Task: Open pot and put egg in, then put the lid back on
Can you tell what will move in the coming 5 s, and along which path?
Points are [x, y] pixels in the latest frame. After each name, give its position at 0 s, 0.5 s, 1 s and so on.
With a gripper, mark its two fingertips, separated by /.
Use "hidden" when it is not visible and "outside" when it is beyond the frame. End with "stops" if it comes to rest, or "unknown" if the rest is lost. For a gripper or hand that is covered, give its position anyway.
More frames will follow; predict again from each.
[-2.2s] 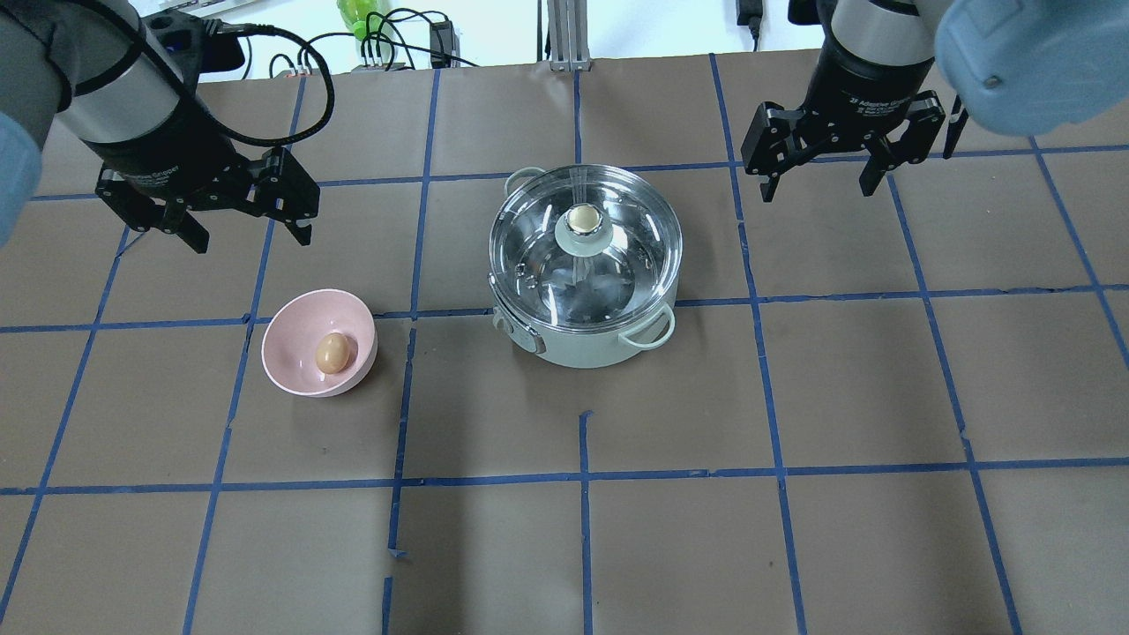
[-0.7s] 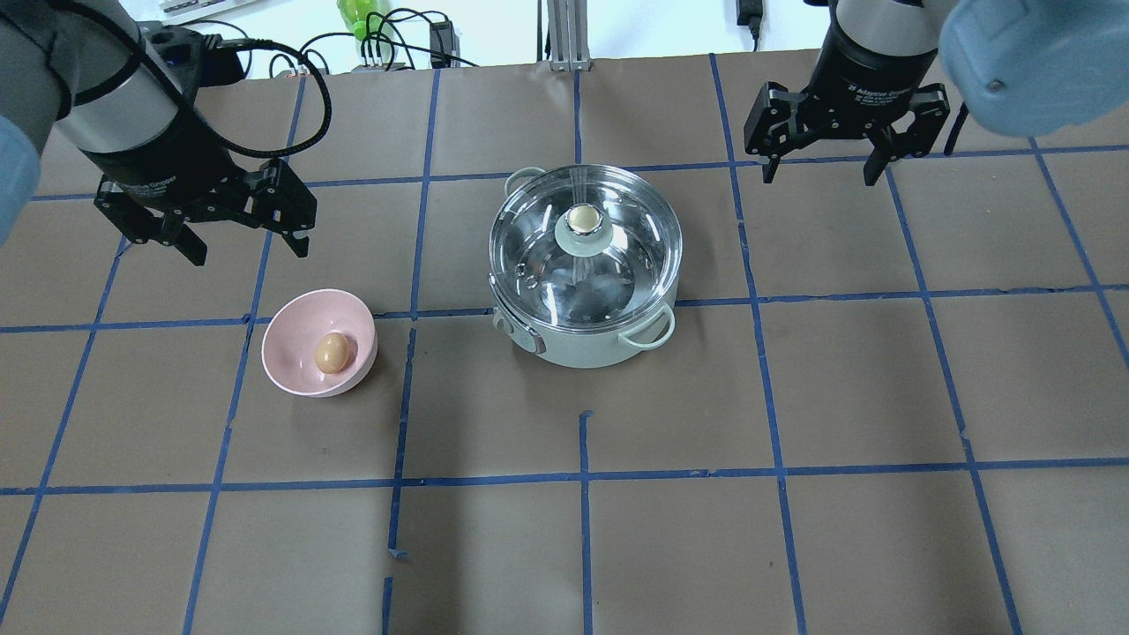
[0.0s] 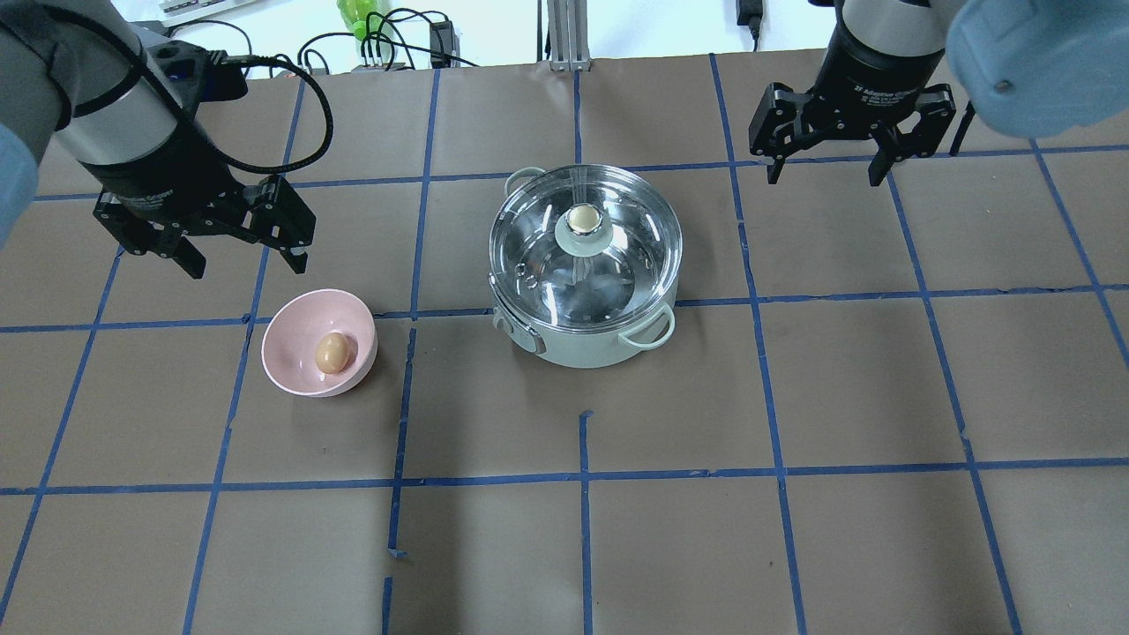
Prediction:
robot's left gripper: [206, 271]/[299, 265] [190, 308]/[274, 304] [210, 319]/[288, 317] [240, 331]/[313, 328] [277, 335]/[347, 331] [282, 328]/[348, 327] [293, 328]/[356, 329] [295, 330]/[357, 332] [295, 332]/[356, 334] [295, 333]/[356, 336] [300, 342]/[359, 345]

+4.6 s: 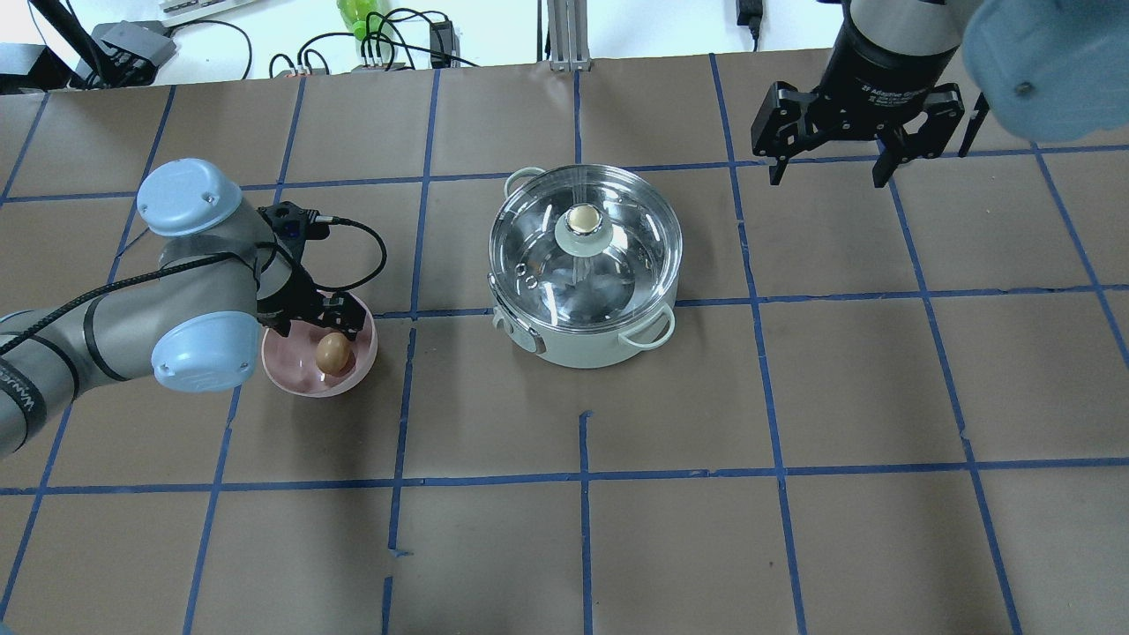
brown egg: [333, 353] [333, 353] [332, 356] [332, 358] [332, 358] [325, 347] [314, 322] [308, 302] [318, 294] [352, 271] [385, 247]
glass pot lid with knob: [586, 247] [586, 247] [586, 247] [586, 247] [586, 247] [586, 247] [586, 247] [584, 247] [599, 242] [677, 222] [754, 201]
robot's left gripper: [296, 334]/[356, 337] [300, 343]/[360, 346] [306, 350]/[360, 353] [318, 359]/[352, 360] [322, 360]/[349, 361] [319, 352]/[346, 354] [298, 321]/[327, 322] [298, 303]/[327, 304] [300, 302]/[329, 303] [301, 295]/[331, 296] [343, 263]/[374, 262]
robot's right gripper: [786, 178]/[886, 181] [787, 179]/[887, 181] [783, 175]/[882, 178] [688, 155]/[777, 166] [566, 205]/[643, 221] [562, 221]/[635, 231] [566, 222]/[637, 229] [567, 223]/[627, 229] [569, 227]/[608, 231] [603, 217]/[646, 220] [745, 165]/[793, 165]

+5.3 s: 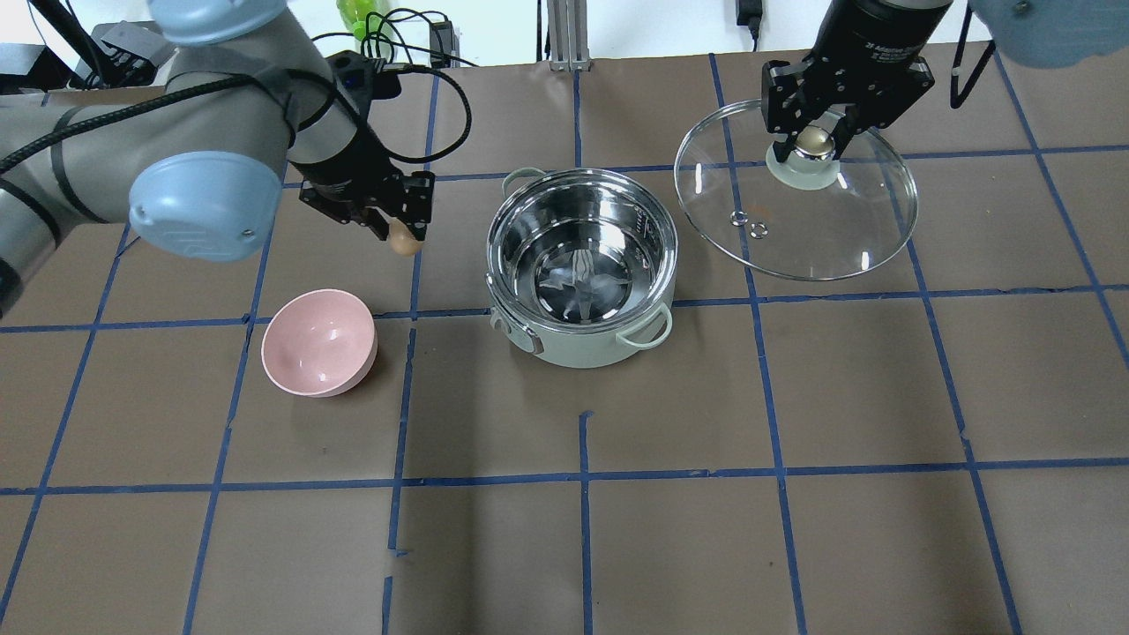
brown egg: [402, 235] [470, 234] [517, 236] [524, 250] [529, 263] stops
glass pot lid with knob: [796, 190] [800, 193] [801, 195] [799, 197] [760, 202] [663, 219] [599, 230] [581, 234] stops
robot's left gripper: [390, 236]/[422, 236] [481, 221]/[513, 225] [509, 234]/[539, 239] [504, 230]/[545, 237] [402, 200]/[475, 203] [251, 228]/[337, 220] [244, 242]/[334, 238] [240, 241]/[332, 239] [213, 241]/[307, 241] stops
robot's right gripper: [790, 156]/[838, 154] [799, 159]/[848, 157] [796, 161]/[845, 159] [794, 163]/[843, 160] [784, 158]/[832, 156] [650, 172]/[694, 173] [579, 205]/[620, 206] [565, 213]/[606, 213] stops

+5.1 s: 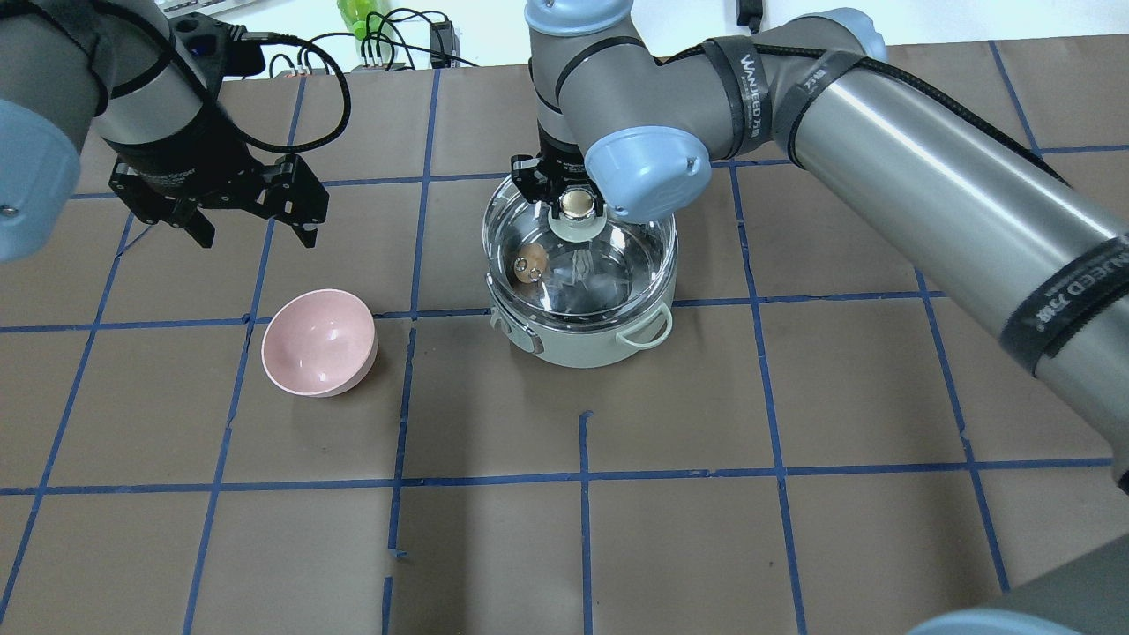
robot's right gripper: [566, 216]/[605, 214] [569, 220]/[608, 217] [574, 226]/[612, 222] [573, 222]/[612, 219] [571, 221]/[609, 218] [572, 221]/[611, 218] [560, 218]/[623, 214] [608, 193]/[680, 190] [751, 163]/[844, 159] [775, 171]/[871, 167] [772, 171]/[868, 167]

